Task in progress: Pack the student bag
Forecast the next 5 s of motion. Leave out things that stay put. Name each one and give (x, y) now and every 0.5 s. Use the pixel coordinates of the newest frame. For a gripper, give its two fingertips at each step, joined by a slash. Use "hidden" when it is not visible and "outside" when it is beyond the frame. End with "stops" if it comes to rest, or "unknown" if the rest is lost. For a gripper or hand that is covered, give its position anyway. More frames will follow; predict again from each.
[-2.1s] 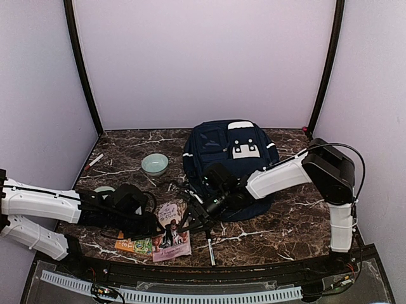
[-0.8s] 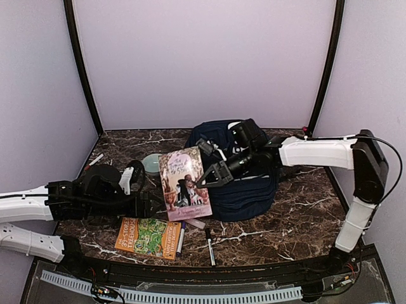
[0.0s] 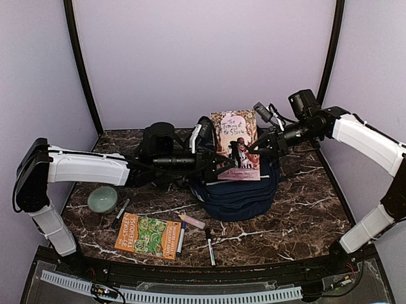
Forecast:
pink paperback book: (235, 146) (240, 143) (239, 145) (239, 146) (238, 142) (237, 141) (236, 139) (240, 137) (272, 132) (286, 140) (287, 142)
robot's left gripper: (225, 159)/(233, 164) (218, 148)/(225, 150) (223, 149)/(228, 150) (229, 151)/(229, 151) (229, 146)/(229, 146) (227, 145)/(228, 145) (225, 144)/(225, 144) (221, 145)/(225, 144) (227, 148)/(236, 153) (240, 193)/(245, 200) (243, 196)/(247, 203)
robot's right gripper: (249, 151)/(249, 150) (253, 148)/(253, 147) (253, 147)/(252, 146) (250, 146)/(250, 142) (250, 153)/(247, 149) (249, 155)/(246, 153) (247, 158)/(247, 157) (248, 157)/(248, 157) (281, 146)/(282, 146) (294, 159)/(295, 159) (294, 160)/(295, 160)

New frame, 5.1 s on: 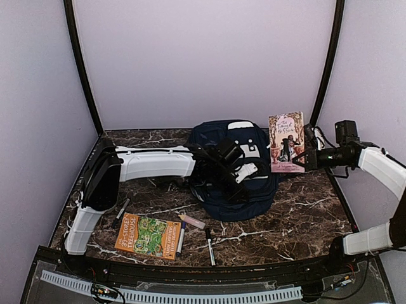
pink paperback book: (287, 142) (287, 140) (287, 135) (287, 118) (286, 111) (284, 117) (273, 142) (256, 175) (236, 187) (227, 181) (226, 174)
robot's left gripper: (244, 196)/(248, 203) (245, 196)/(250, 205) (245, 194)/(245, 195) (243, 171)/(244, 173) (244, 161)/(245, 163) (237, 133)/(238, 134) (236, 128)/(237, 128) (236, 125)/(237, 125) (238, 126)/(239, 127) (239, 130)/(240, 131) (237, 133)/(239, 134)
robot's right gripper: (294, 160)/(295, 160) (293, 159)/(294, 159) (294, 158)/(295, 158) (295, 127)/(296, 127) (294, 133)/(294, 133) (297, 118)/(297, 118) (287, 167)/(287, 167) (270, 195)/(270, 195) (247, 201)/(248, 202) (238, 193)/(239, 194) (235, 185)/(236, 186)

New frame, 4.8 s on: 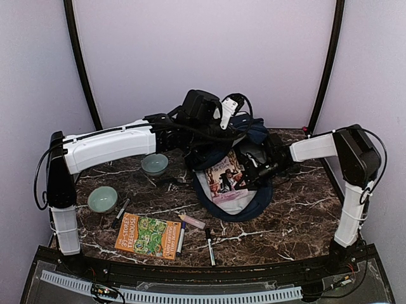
pink paperback book: (225, 175) (228, 173) (227, 178) (223, 185) (223, 182) (222, 179) (222, 176) hidden hidden hidden hidden
navy blue backpack: (229, 165) (229, 164) (229, 167) (228, 172) (228, 173) (228, 173) (228, 173) (228, 174) (229, 175) stops
robot's left gripper: (237, 133)/(239, 134) (236, 136)/(238, 137) (227, 145)/(229, 146) (227, 149)/(229, 150) (228, 154)/(230, 155) (229, 156)/(230, 157) (229, 158)/(230, 159) (229, 158)/(230, 159) (229, 158)/(231, 159) (243, 167)/(244, 168) (242, 171)/(251, 179)
robot's right gripper: (236, 188)/(237, 188) (238, 185)/(242, 186) (250, 185)/(256, 182) (261, 201)/(264, 194) (251, 207)/(253, 196) (232, 216)/(231, 198) (223, 204)/(224, 189) (225, 187)/(226, 176) (227, 190)/(228, 177) (249, 211)/(249, 194) (258, 212)/(257, 195)

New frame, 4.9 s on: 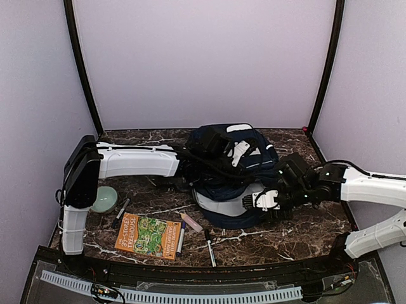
orange paperback book: (148, 236) (148, 236) (148, 236) (148, 236) (148, 236) (148, 236) (148, 236) (148, 236) (151, 231) (152, 225) (152, 220)
robot's left gripper: (248, 175)/(253, 179) (195, 153)/(209, 159) (150, 210)/(164, 209) (142, 239)/(157, 234) (136, 252)/(150, 244) (140, 249)/(152, 239) (142, 238)/(156, 229) (134, 252)/(151, 243) (136, 252)/(150, 240) (134, 227)/(147, 218) (129, 231)/(140, 219)
robot's right gripper: (261, 218)/(260, 201) (241, 190)/(239, 175) (193, 200)/(194, 190) (177, 223)/(179, 214) (170, 221)/(173, 212) (169, 224)/(172, 215) (172, 230)/(174, 223) stops

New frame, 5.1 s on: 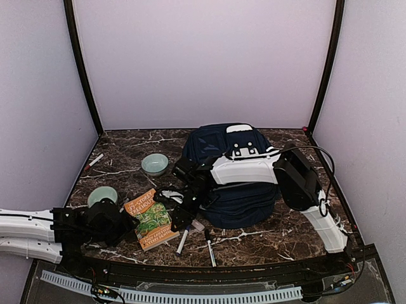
orange paperback book: (152, 219) (152, 218) (153, 215) (152, 214) (152, 215) (156, 214) (161, 212) (162, 211) (158, 209) (155, 194) (177, 158)
robot's left gripper: (127, 233)/(139, 222) (132, 228)/(143, 216) (136, 219)/(148, 211) (135, 219)/(146, 212) (134, 224)/(145, 215) (140, 215)/(148, 206) (147, 210)/(154, 202) (155, 214)/(161, 208) (159, 227)/(163, 223) (149, 211)/(153, 209) (172, 172)/(175, 171)
robot's right gripper: (173, 231)/(176, 225) (173, 230)/(176, 226) (174, 229)/(176, 226) (176, 230)/(178, 229) (175, 231)/(177, 230) (176, 231)/(178, 231) (179, 235)/(181, 235) (180, 236)/(182, 236) (180, 236)/(182, 235) (180, 215)/(185, 208) (220, 163)/(225, 156)

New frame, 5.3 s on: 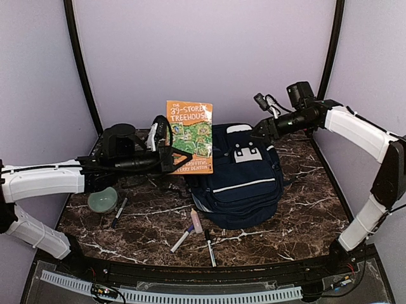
orange paperback book: (190, 137) (207, 132) (209, 129) (210, 134) (213, 145) (221, 157) (220, 153) (227, 147) (260, 146) (288, 155) (291, 155)
robot's left gripper: (188, 158)/(191, 158) (209, 153)/(210, 152) (211, 150)/(212, 148) (212, 153)/(212, 151) (208, 159)/(212, 157) (212, 160)/(213, 160) (210, 156)/(211, 155) (211, 154)/(213, 153) (225, 158)/(232, 159) (252, 194)/(257, 201) (255, 197)/(261, 205)
robot's right gripper: (246, 137)/(254, 133) (239, 134)/(242, 132) (221, 145)/(221, 146) (219, 132)/(218, 134) (224, 149)/(224, 149) (232, 161)/(231, 159) (232, 167)/(230, 167) (233, 163)/(232, 163) (270, 159)/(271, 159) (293, 168)/(296, 167) (294, 168)/(297, 167)

